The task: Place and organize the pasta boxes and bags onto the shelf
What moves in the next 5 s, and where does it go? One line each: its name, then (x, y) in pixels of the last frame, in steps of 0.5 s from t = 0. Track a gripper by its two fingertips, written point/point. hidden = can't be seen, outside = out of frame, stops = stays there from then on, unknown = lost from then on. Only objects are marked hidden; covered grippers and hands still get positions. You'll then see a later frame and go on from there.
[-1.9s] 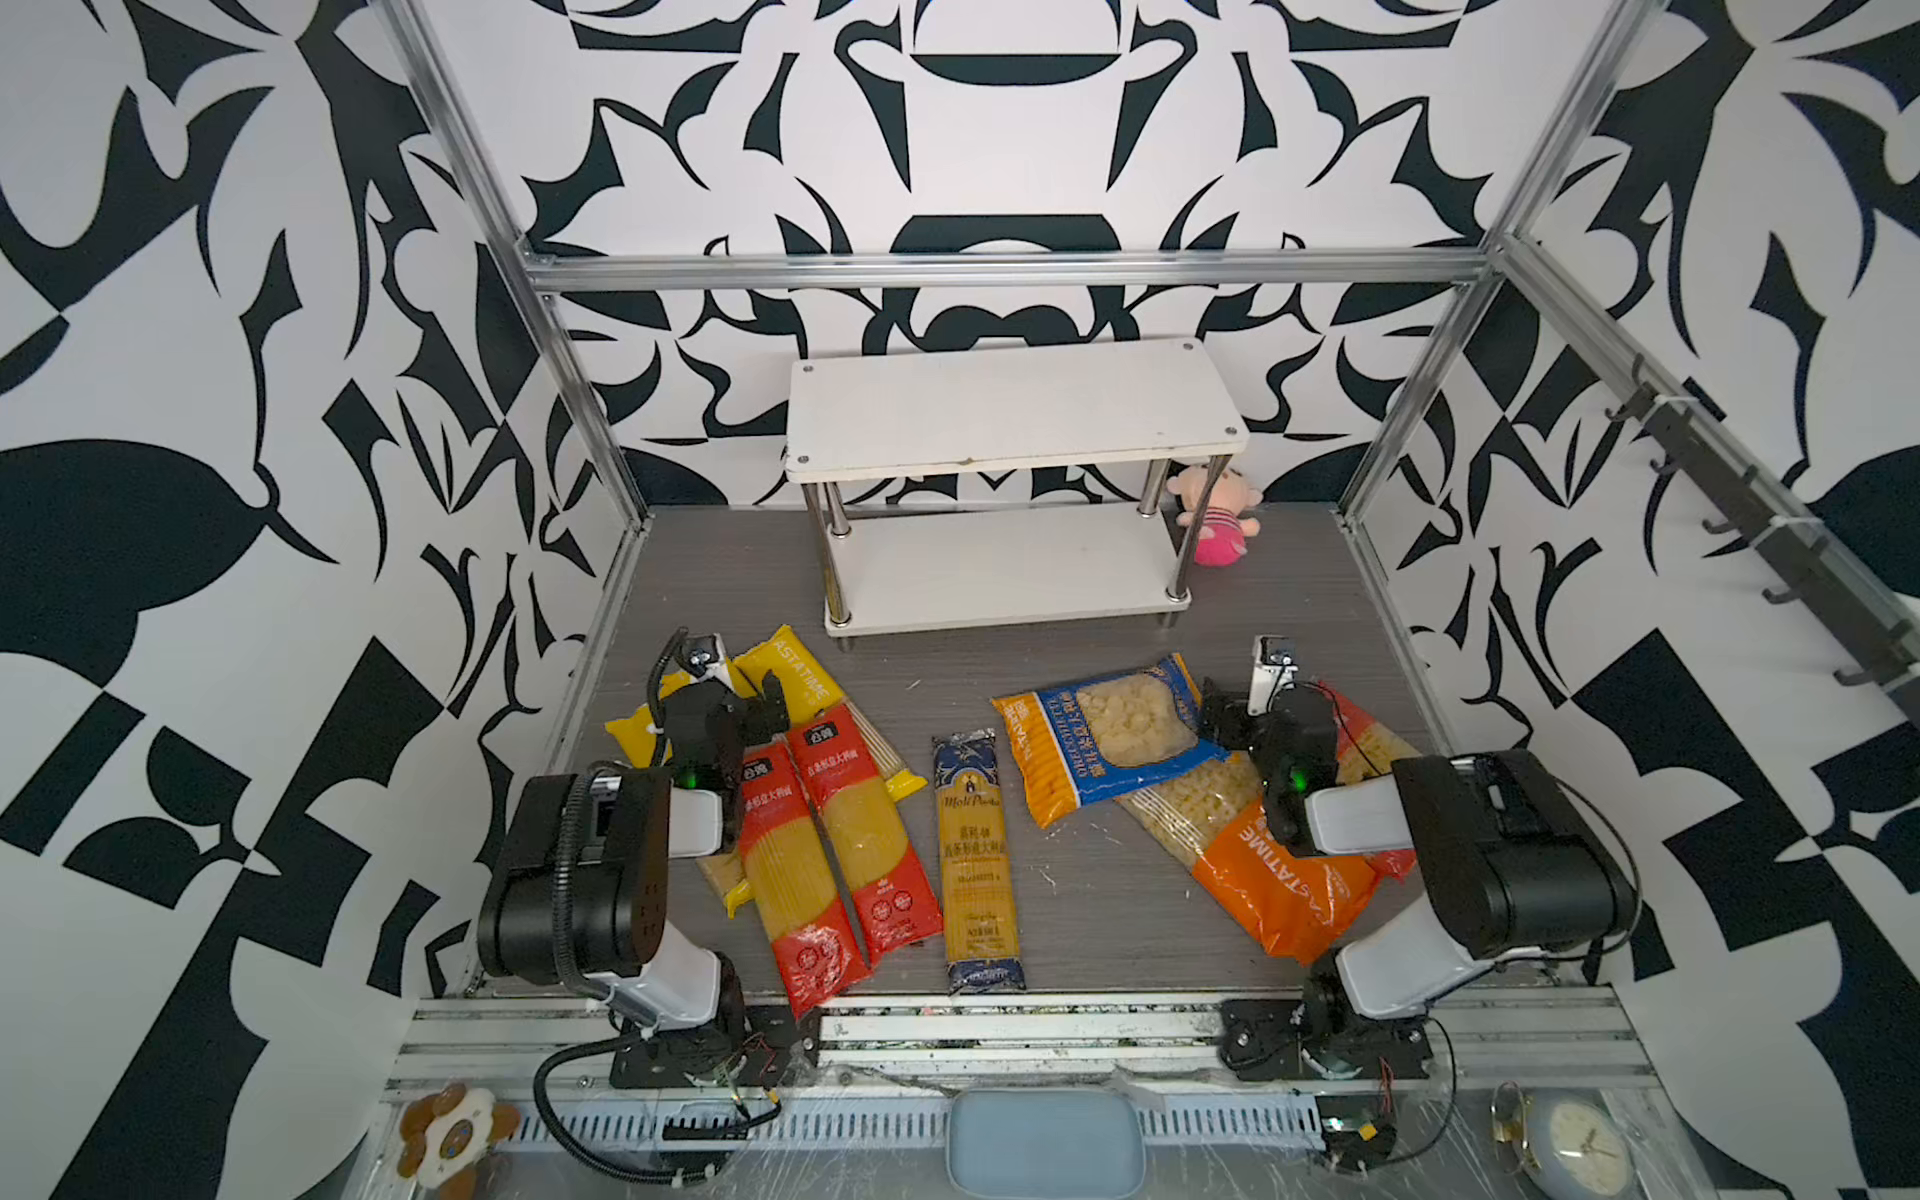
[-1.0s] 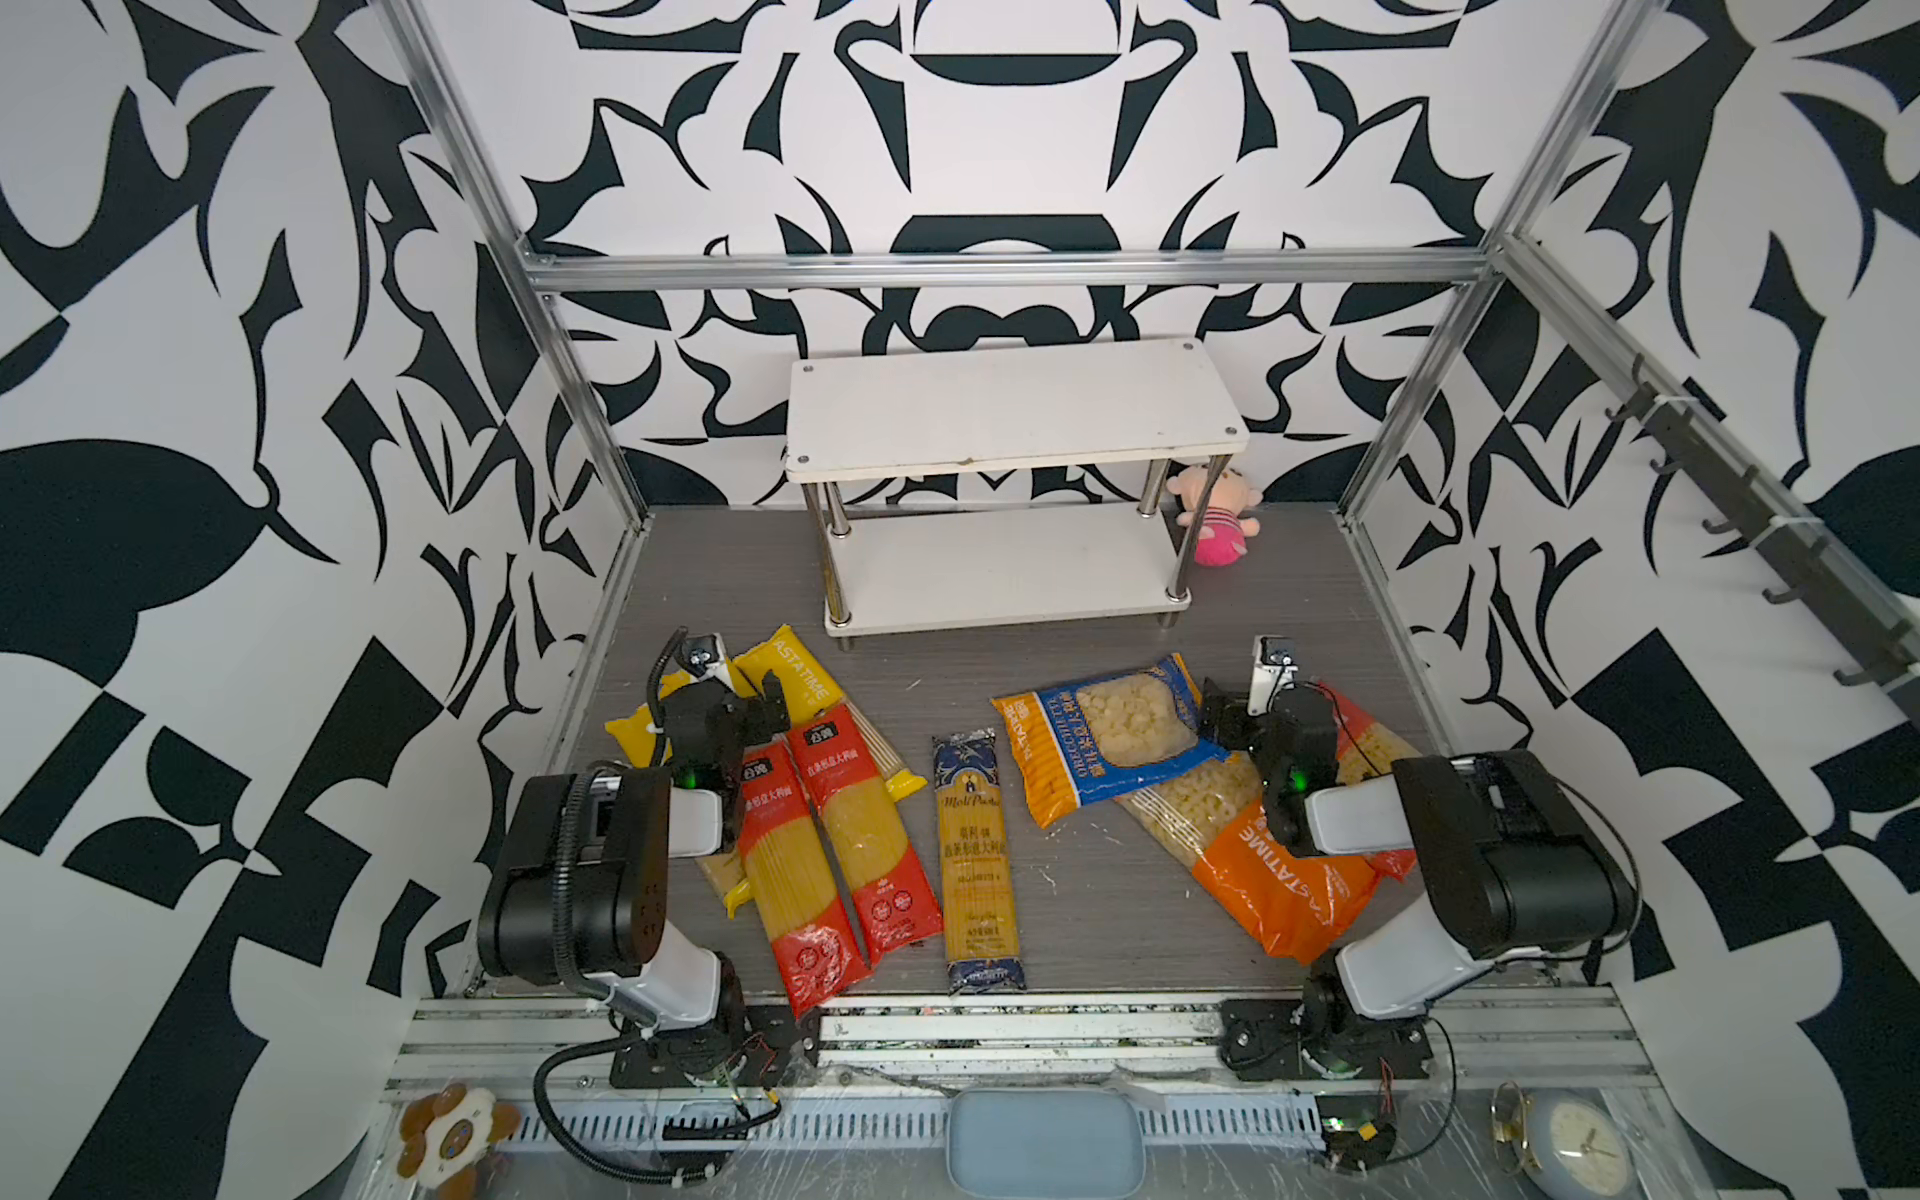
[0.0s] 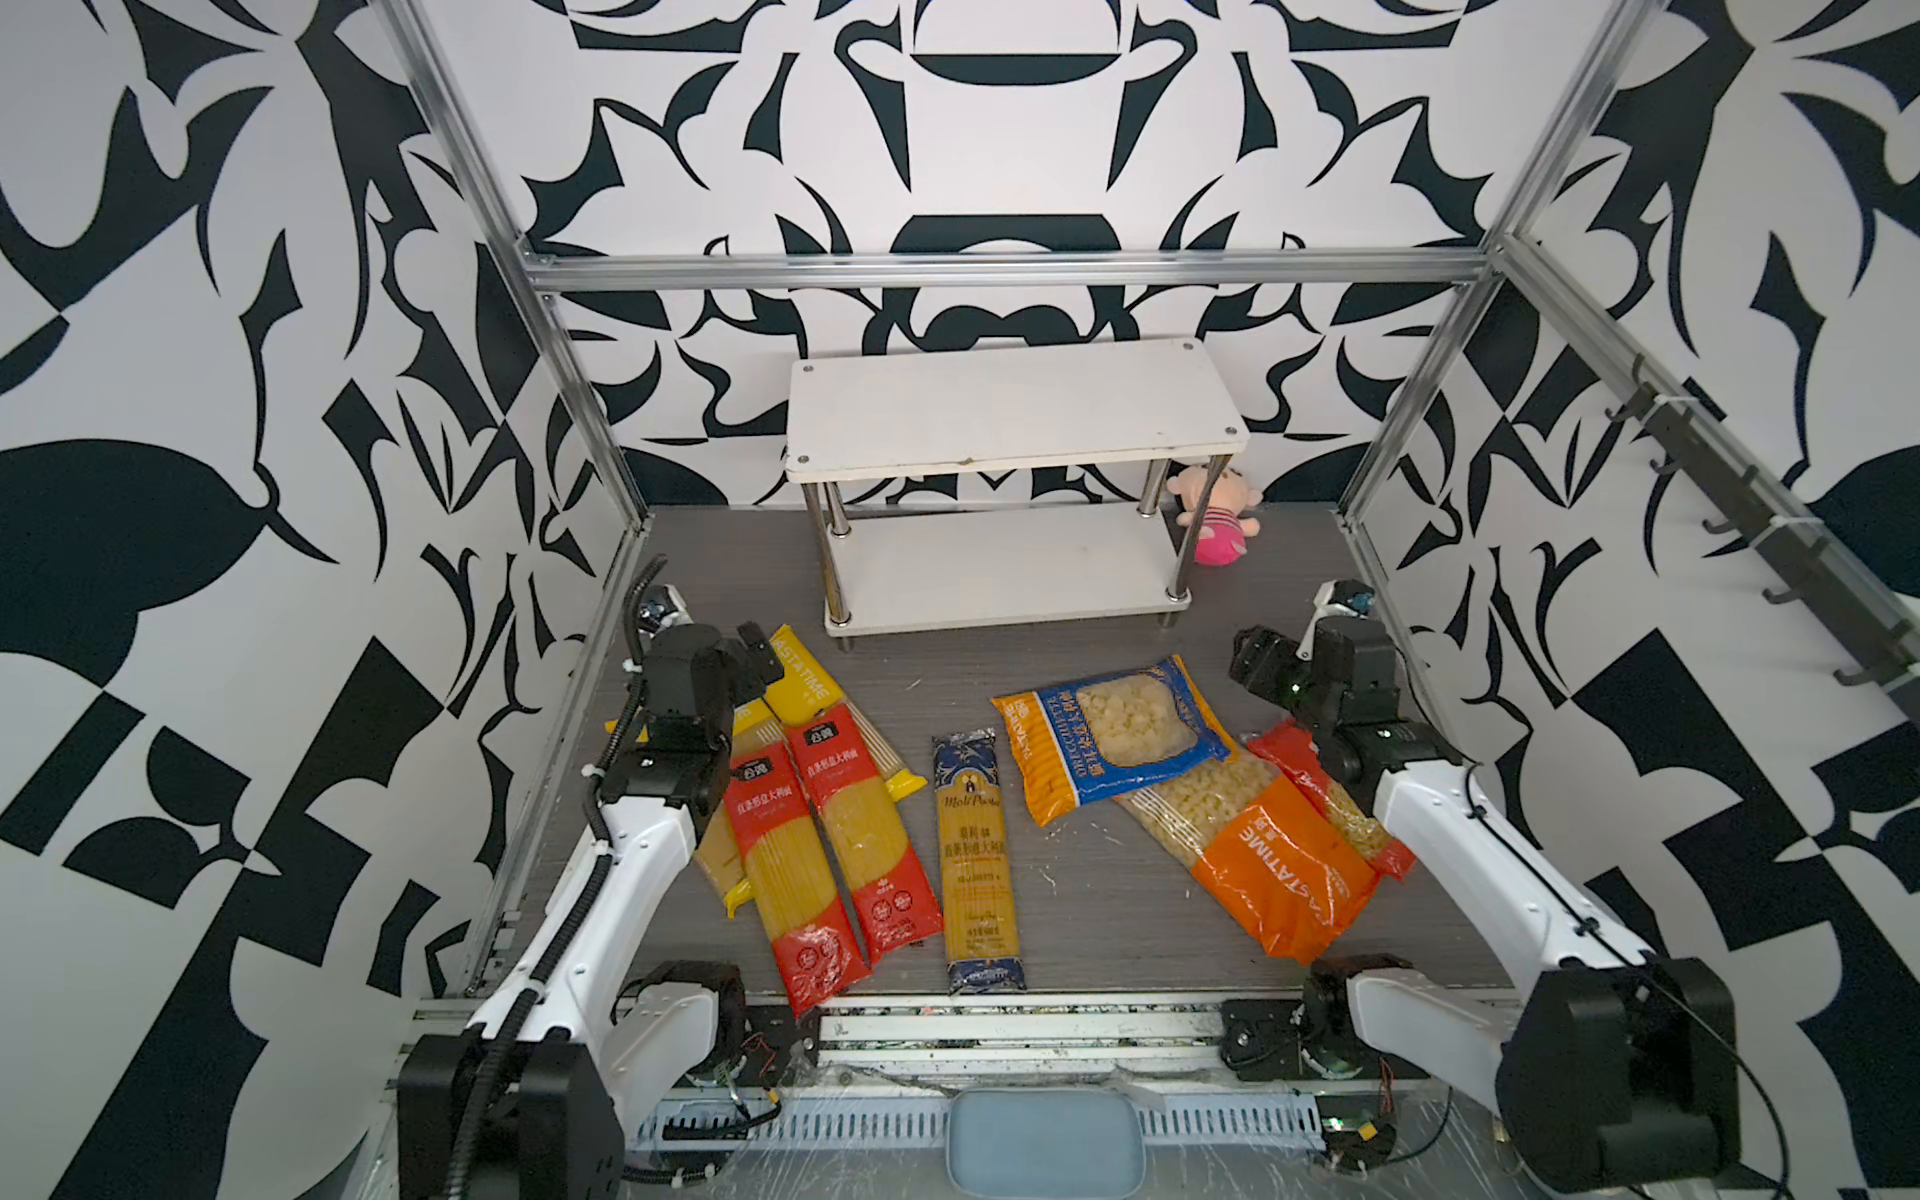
red spaghetti bag: (861, 828) (861, 828) (861, 828) (861, 828) (861, 828) (861, 828) (864, 828) (894, 786) (889, 688) (883, 587) (871, 461)
robot's left gripper: (674, 663)/(749, 627) (759, 706)/(820, 677) (876, 773)/(926, 754) (815, 796)/(856, 767) (824, 828)/(855, 801) (835, 832)/(855, 813) (812, 762)/(834, 738) (794, 732)/(813, 697) (831, 693)/(850, 650) (814, 626)/(836, 589) (836, 598)/(852, 557)
robot's right gripper: (1237, 639)/(1290, 664) (1094, 734)/(1138, 746) (1002, 814)/(1040, 816) (893, 819)/(929, 818) (869, 830)/(907, 829) (853, 847)/(882, 847) (867, 843)/(876, 845) (893, 802)/(901, 804) (899, 741)/(908, 742) (886, 608)/(894, 610) (862, 473)/(871, 479)

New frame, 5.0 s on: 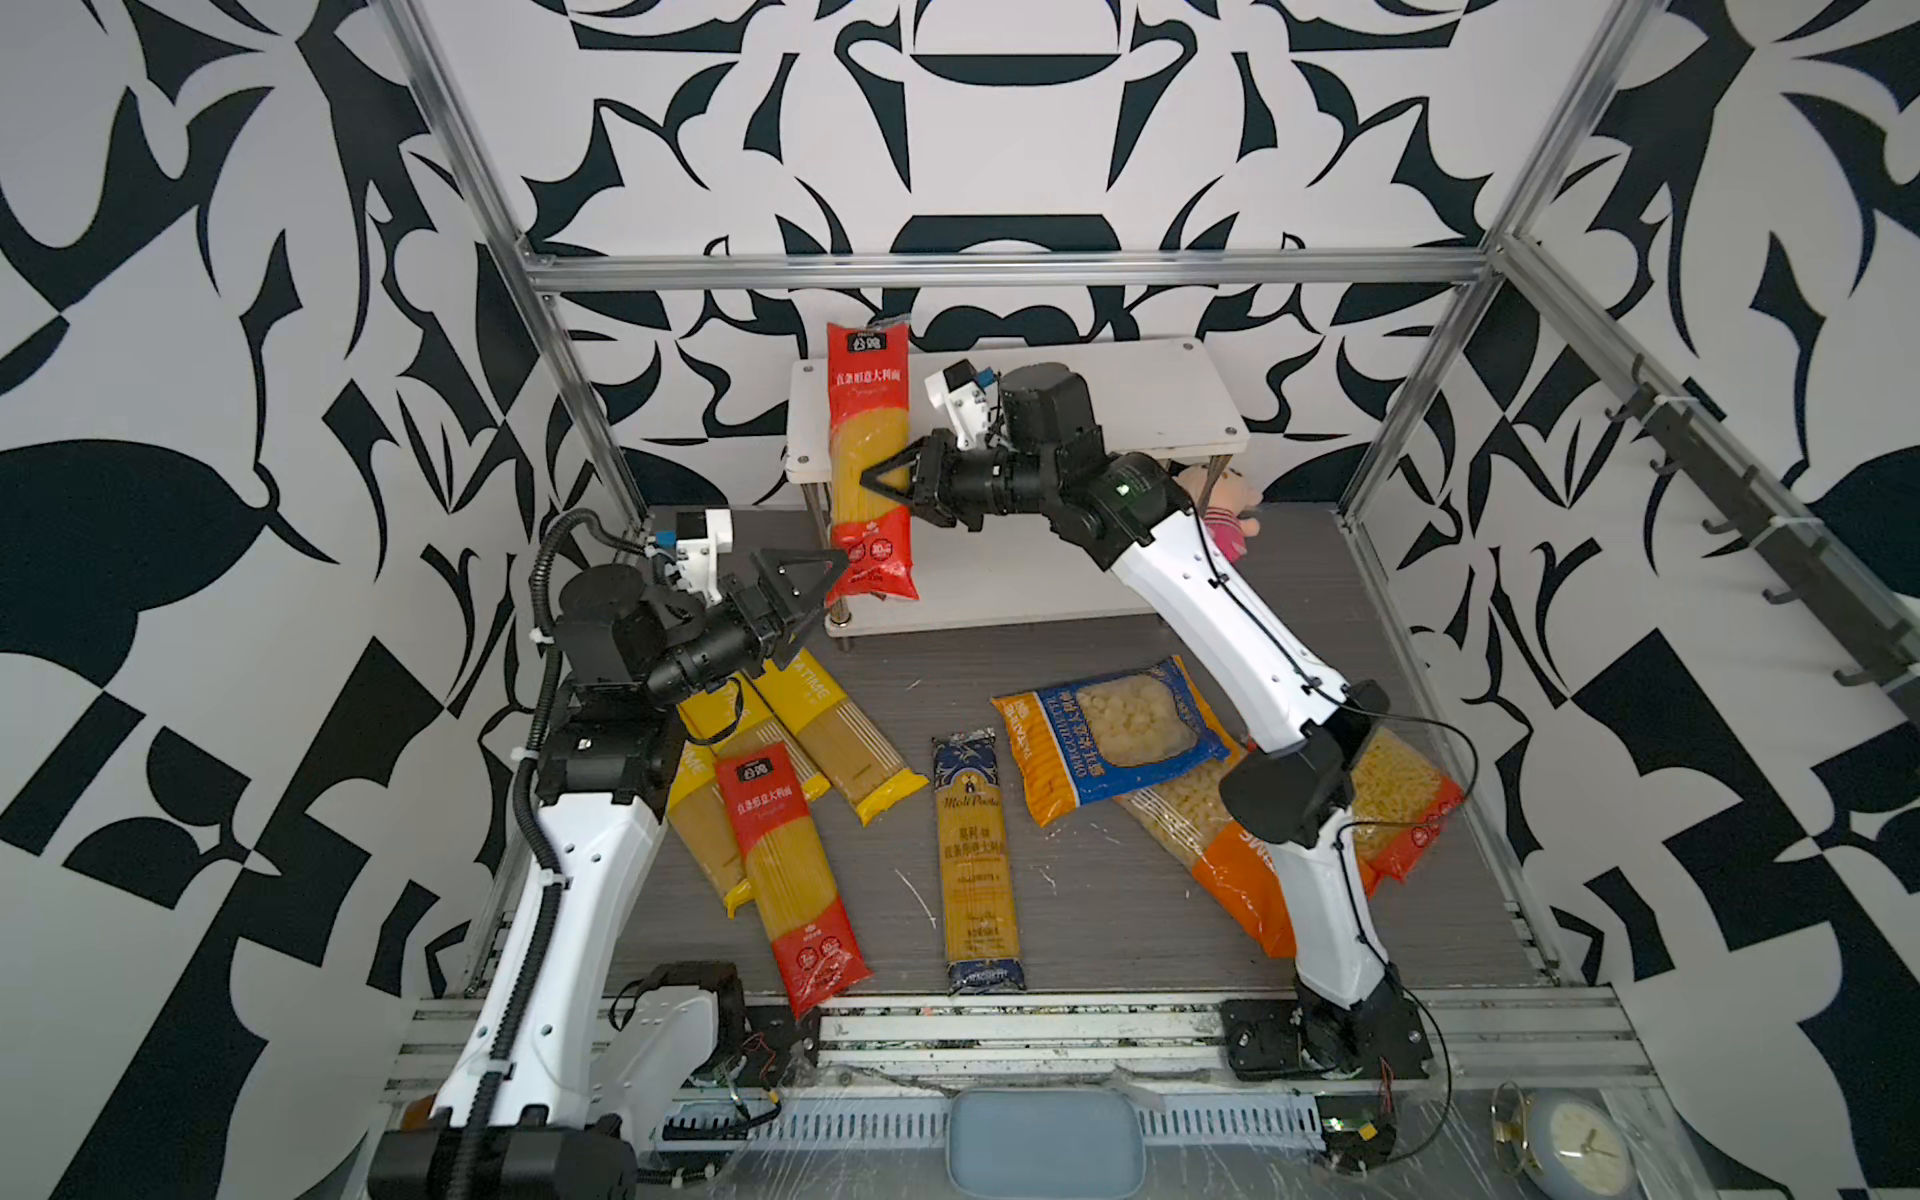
red spaghetti bag: (870, 462) (882, 447) (877, 447) (866, 442) (849, 425) stops
red spaghetti bag: (792, 873) (792, 873) (792, 873) (792, 873) (792, 873) (792, 873) (792, 873) (792, 873) (792, 873) (806, 871) (862, 811)
robot's left gripper: (833, 600)/(849, 559) (876, 575)/(892, 536) (883, 533)/(887, 513) (871, 513)/(872, 501) (862, 480)/(863, 468) (842, 492)/(850, 450) (758, 582)/(785, 534) (746, 795)/(786, 745) (756, 822)/(791, 773) (752, 764)/(786, 718) (755, 699)/(795, 658)
robot's right gripper: (862, 479)/(871, 485) (868, 462)/(876, 471) (864, 457)/(873, 470) (886, 448)/(907, 478) (963, 462)/(983, 491) (981, 520)/(1003, 546) (920, 654)/(950, 669) (837, 858)/(872, 853) (799, 879)/(832, 874) (803, 877)/(810, 876) (855, 828)/(860, 827)

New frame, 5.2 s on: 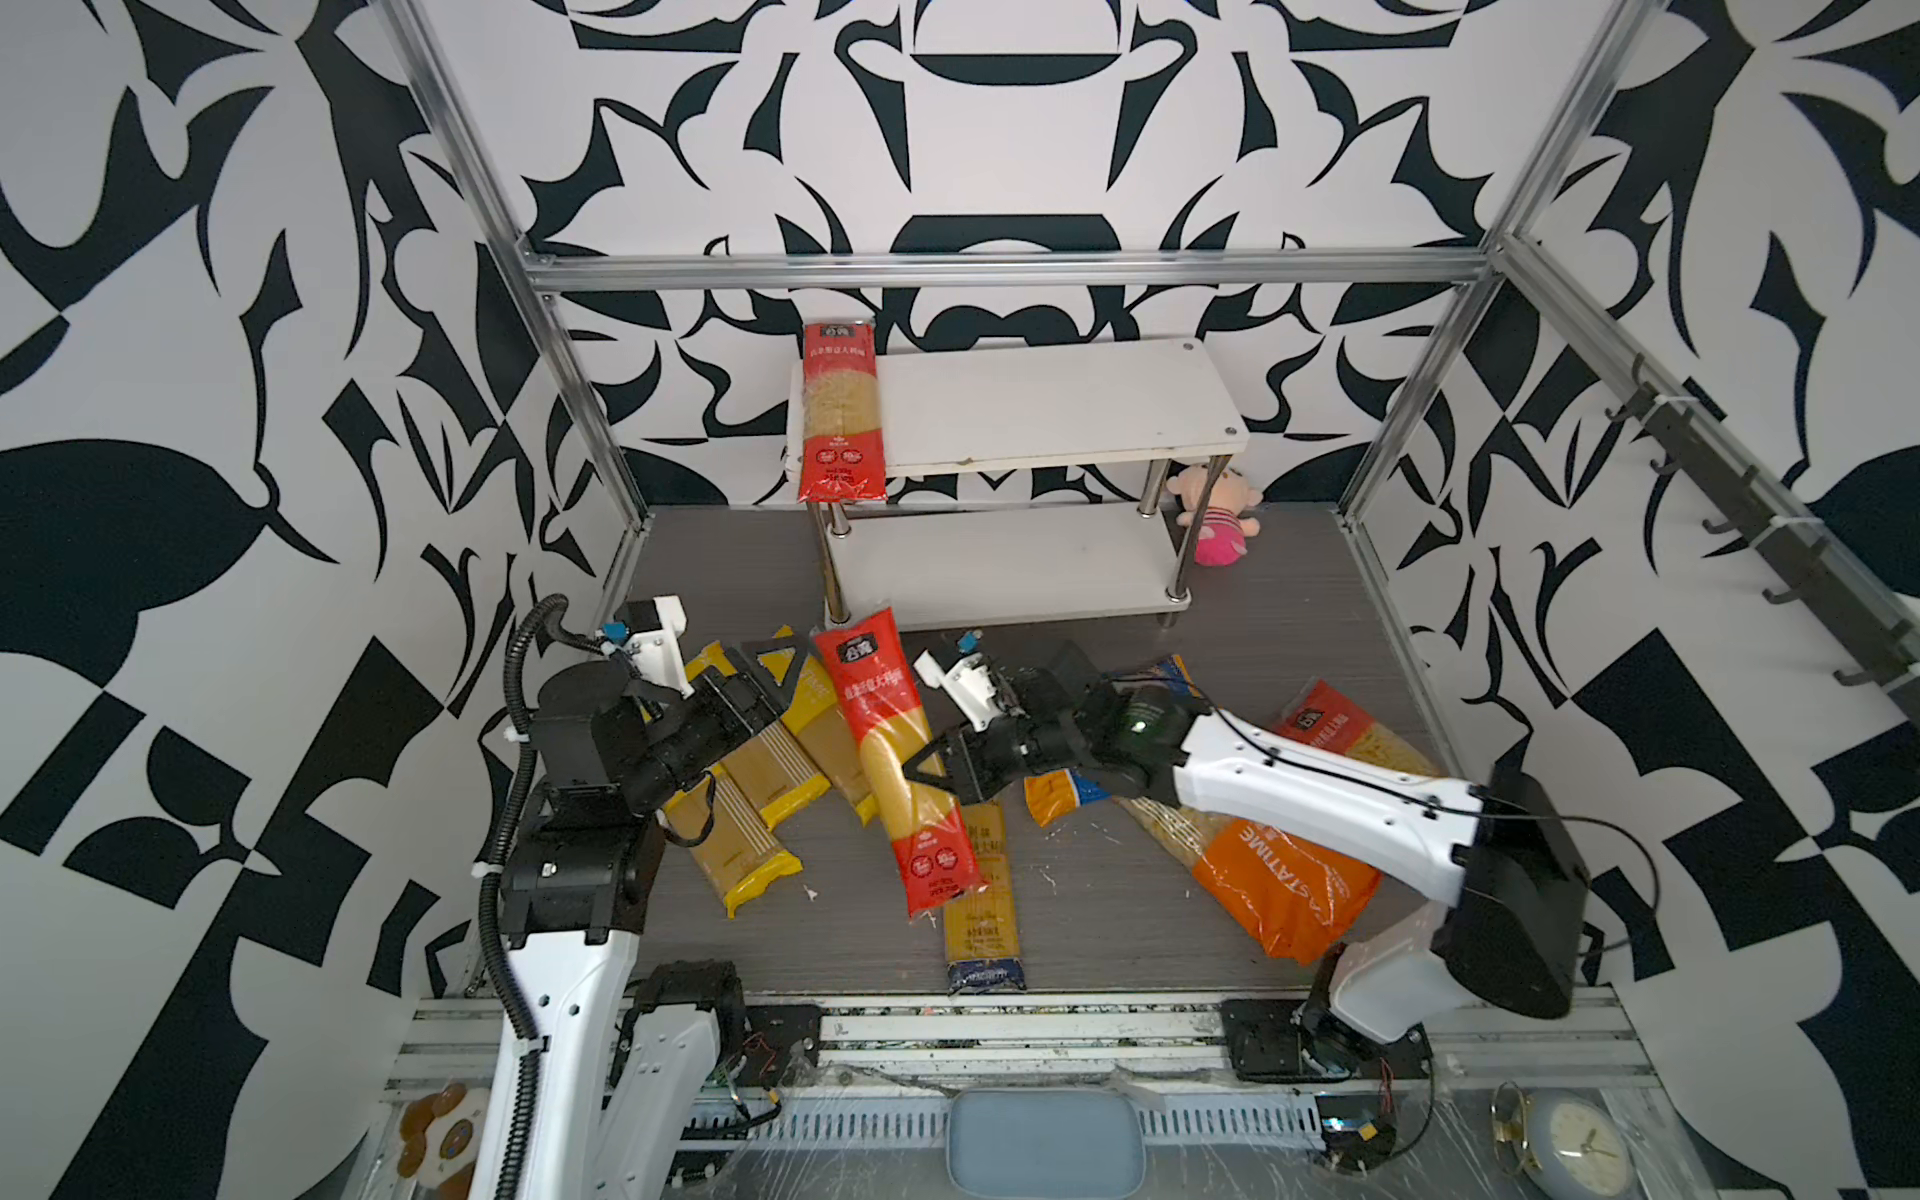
red spaghetti bag: (900, 759) (930, 591) (953, 455) (950, 448) (949, 438) (947, 423) (927, 410) (909, 405) stops
robot's left gripper: (769, 672)/(807, 643) (852, 642)/(888, 629) (915, 587)/(942, 571) (940, 555)/(946, 549) (952, 514)/(955, 508) (960, 516)/(972, 501) (863, 617)/(887, 592) (834, 685)/(858, 657) (839, 688)/(865, 659) (864, 749)/(896, 722) (906, 848)/(947, 831)
robot's right gripper: (910, 770)/(914, 767) (1000, 586)/(1004, 586) (950, 467)/(953, 469) (945, 451)/(954, 462) (963, 468)/(981, 489) (961, 474)/(967, 479) (943, 458)/(945, 460) (923, 453)/(925, 454) (905, 452)/(923, 464) (986, 605)/(1011, 614) (996, 840)/(1031, 838)

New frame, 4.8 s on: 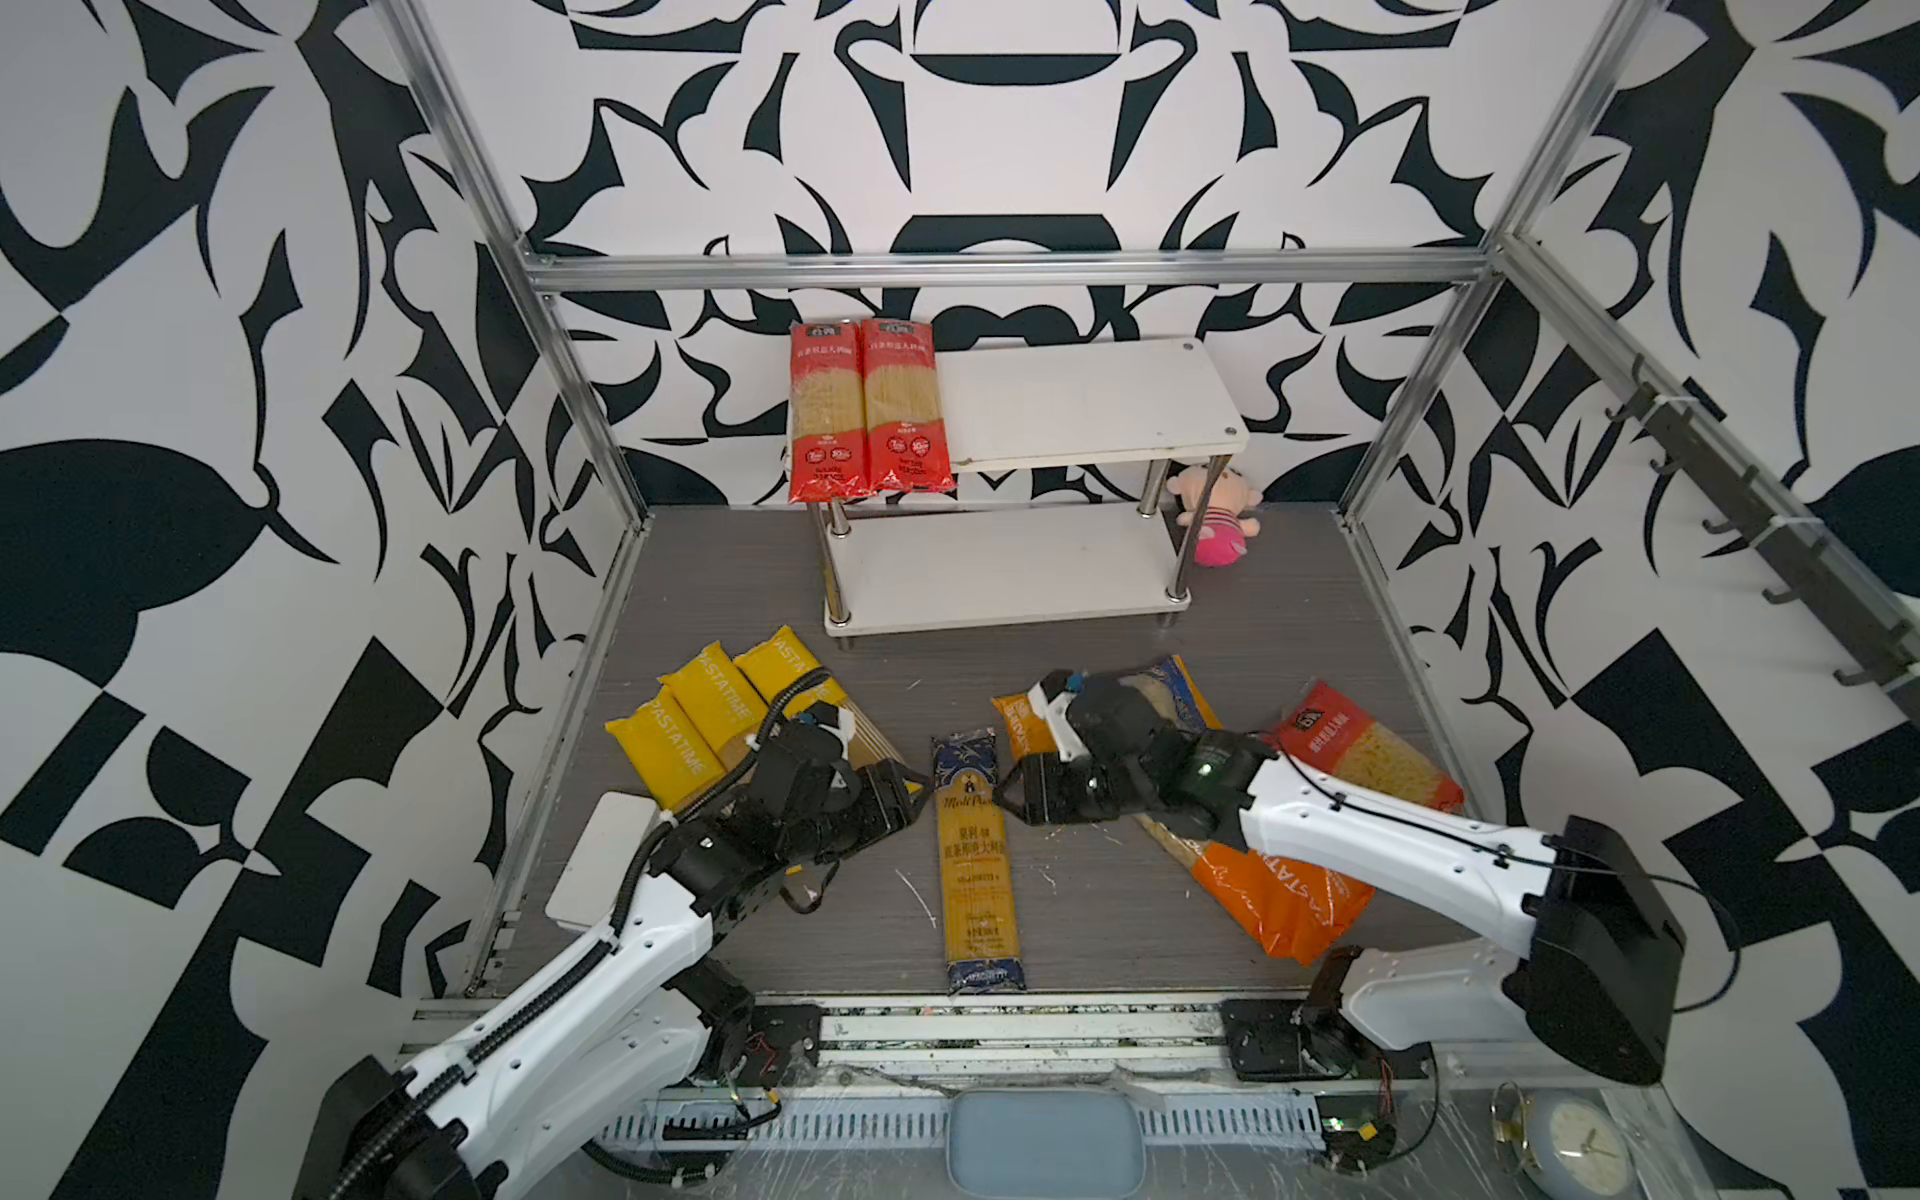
navy and gold spaghetti bag: (975, 861) (979, 860) (983, 859) (1001, 802) (1029, 709) (1034, 660) (1033, 623) (1032, 586) (1025, 548) (1020, 473) (1004, 421)
robot's left gripper: (893, 809)/(932, 788) (915, 874)/(947, 861) (923, 848)/(950, 837) (915, 781)/(954, 771) (984, 728)/(1015, 731) (1030, 686)/(1040, 691) (1042, 663)/(1047, 665) (1046, 608)/(1051, 609) (1037, 566)/(1044, 563) (957, 534)/(976, 525) (893, 620)/(924, 617)
robot's right gripper: (998, 793)/(1029, 793) (977, 844)/(1013, 844) (978, 835)/(985, 836) (1000, 788)/(1004, 788) (1044, 686)/(1047, 685) (1029, 650)/(1031, 649) (1068, 635)/(1083, 630) (1062, 690)/(1081, 683) (1050, 650)/(1052, 649) (1033, 548)/(1035, 553) (1012, 485)/(1016, 494)

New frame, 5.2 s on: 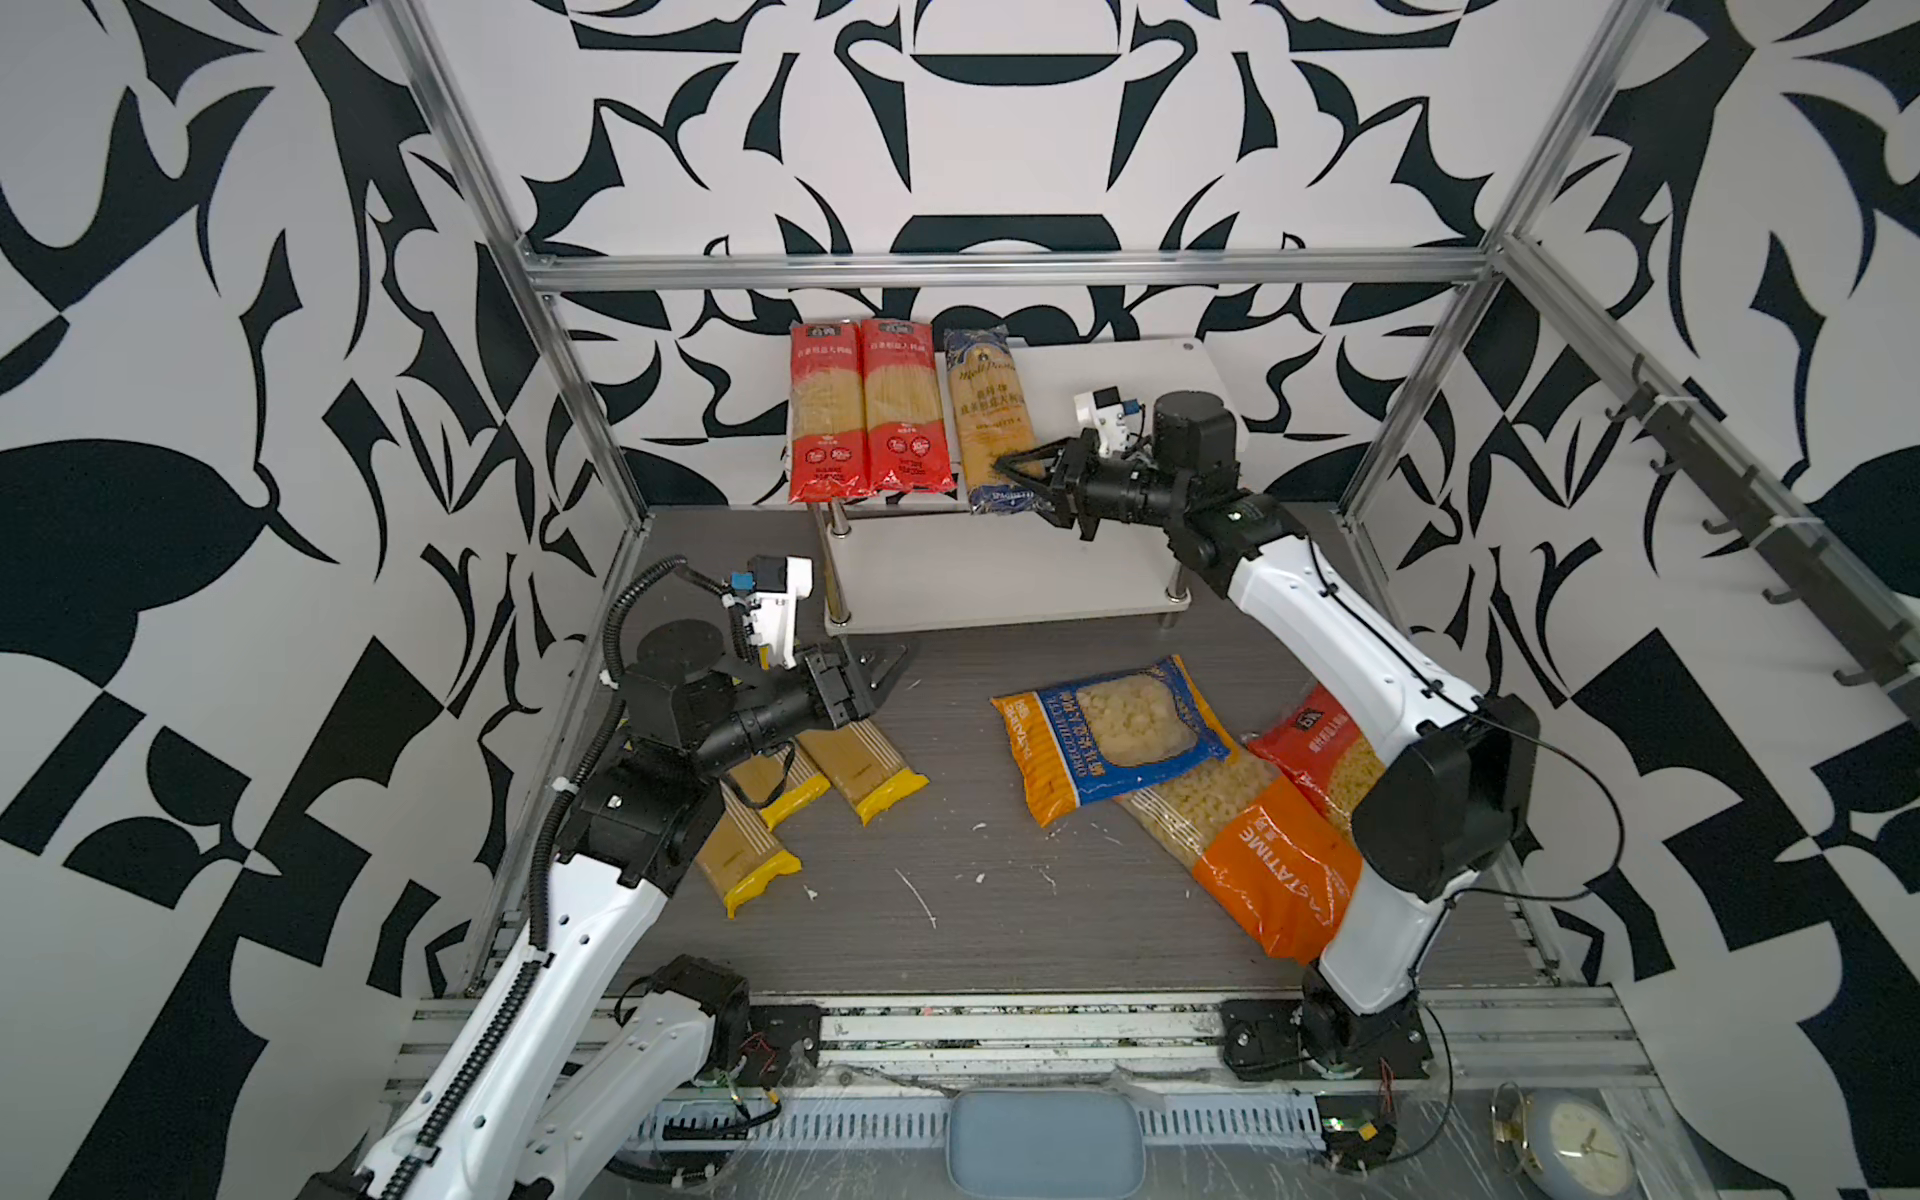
yellow spaghetti bag: (831, 723) (831, 723) (831, 723) (831, 723) (831, 723) (849, 738) (921, 813) (931, 819) (941, 826) (971, 780) (997, 724)
robot's left gripper: (885, 647)/(919, 642) (873, 671)/(907, 663) (859, 689)/(896, 674) (819, 770)/(861, 740) (802, 791)/(845, 759) (796, 782)/(841, 750) (819, 795)/(859, 765) (847, 814)/(884, 787) (850, 802)/(886, 777) (890, 766)/(925, 757) (964, 737)/(993, 750)
robot's right gripper: (994, 469)/(998, 479) (967, 428)/(978, 458) (1009, 521)/(1022, 553) (919, 733)/(953, 737) (874, 760)/(911, 753) (902, 783)/(907, 782) (956, 874)/(983, 871) (913, 759)/(942, 761) (917, 768)/(920, 768) (959, 737)/(961, 736) (992, 685)/(993, 684)

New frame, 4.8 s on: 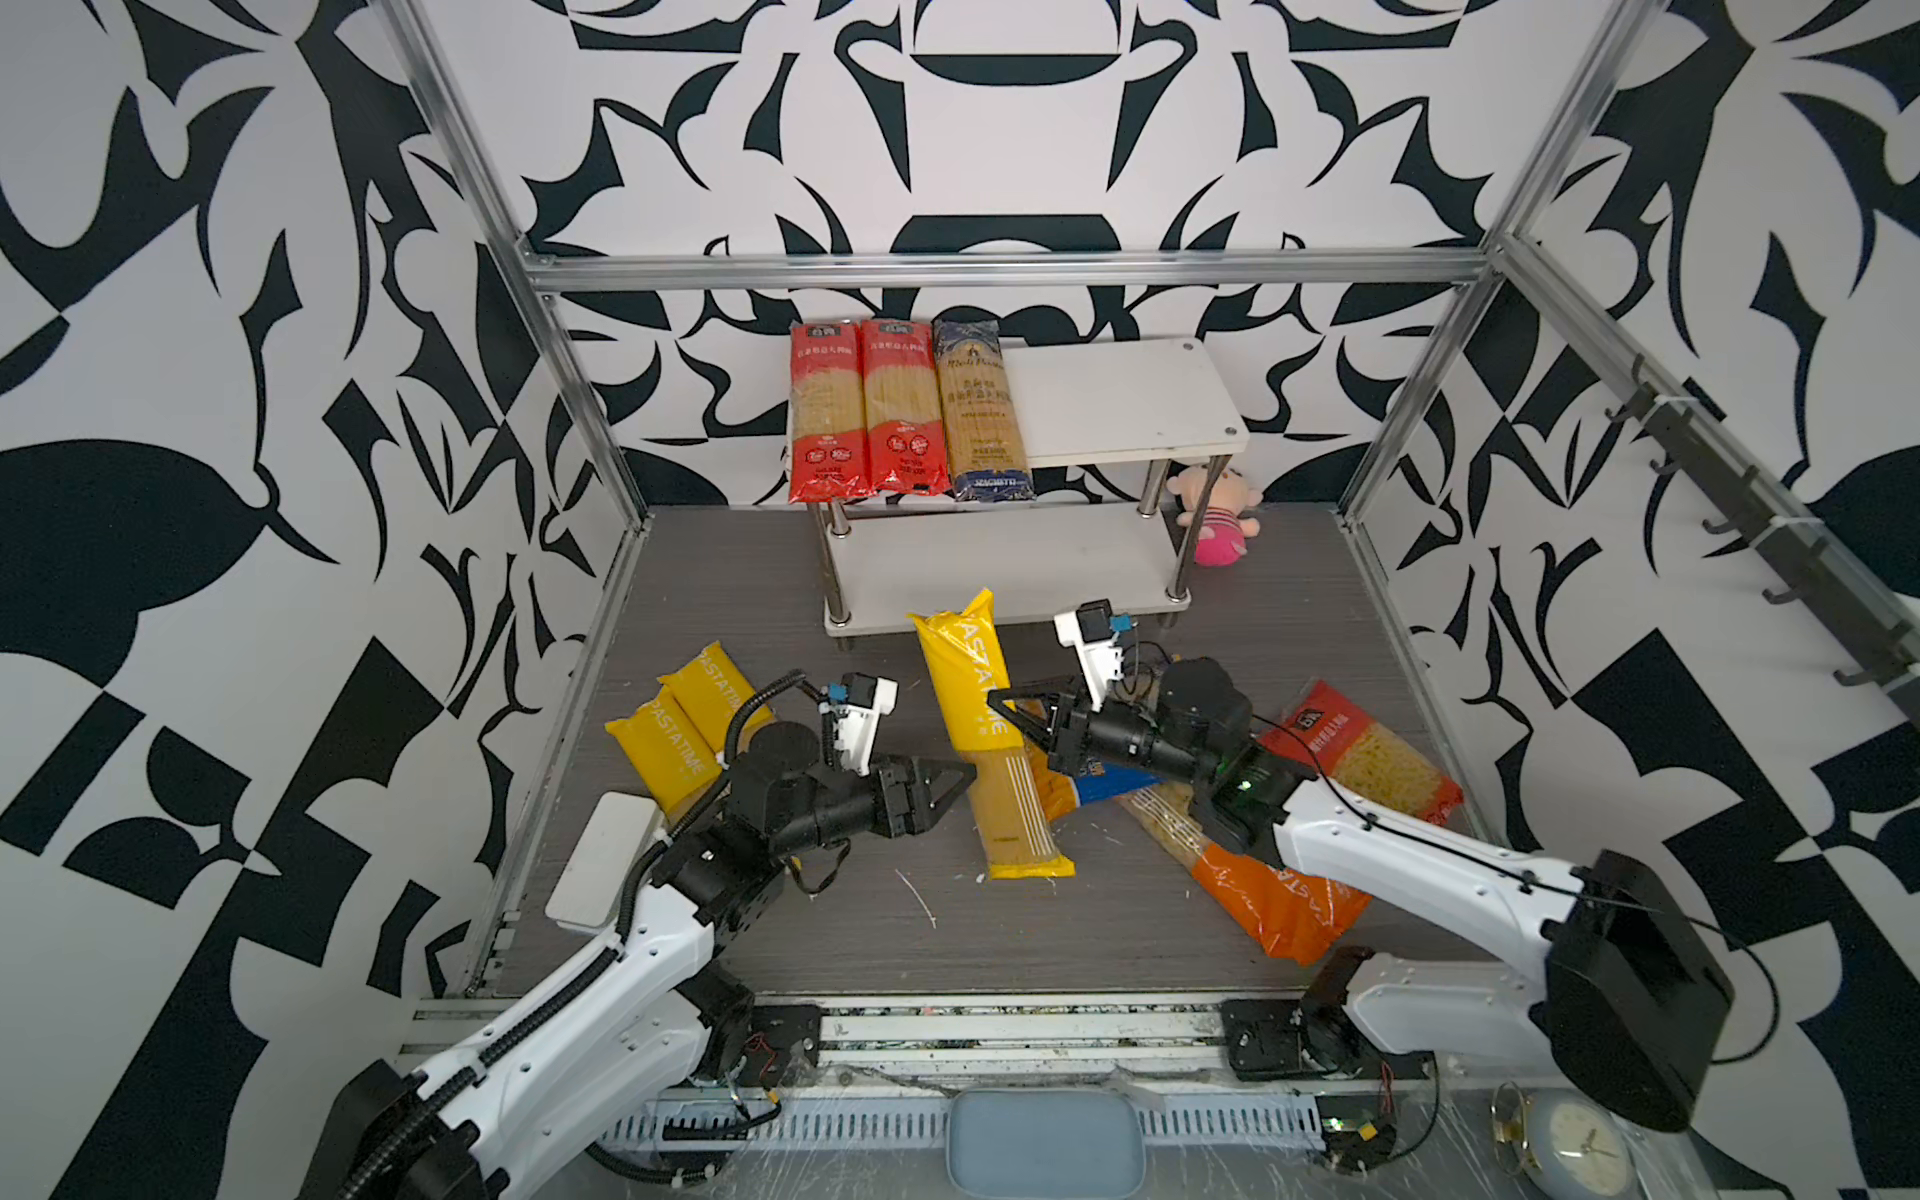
yellow spaghetti bag: (993, 738) (1001, 707) (1019, 680) (1040, 611) (1062, 541) (1077, 471) (1071, 441) (1054, 404) stops
robot's left gripper: (939, 765)/(974, 770) (992, 708)/(1009, 727) (1014, 679)/(1022, 688) (1036, 614)/(1042, 618) (1061, 545)/(1068, 545) (1014, 486)/(1040, 473) (907, 542)/(941, 535) (876, 621)/(914, 610) (870, 631)/(908, 620) (851, 679)/(890, 665) (761, 769)/(805, 736)
robot's right gripper: (989, 697)/(990, 696) (994, 659)/(995, 659) (1019, 613)/(1022, 606) (1076, 671)/(1090, 654) (1087, 662)/(1095, 656) (1095, 566)/(1098, 569) (1081, 504)/(1085, 514) (1056, 456)/(1058, 468) (1049, 438)/(1057, 477) (1040, 544)/(1055, 574) (856, 767)/(892, 762)

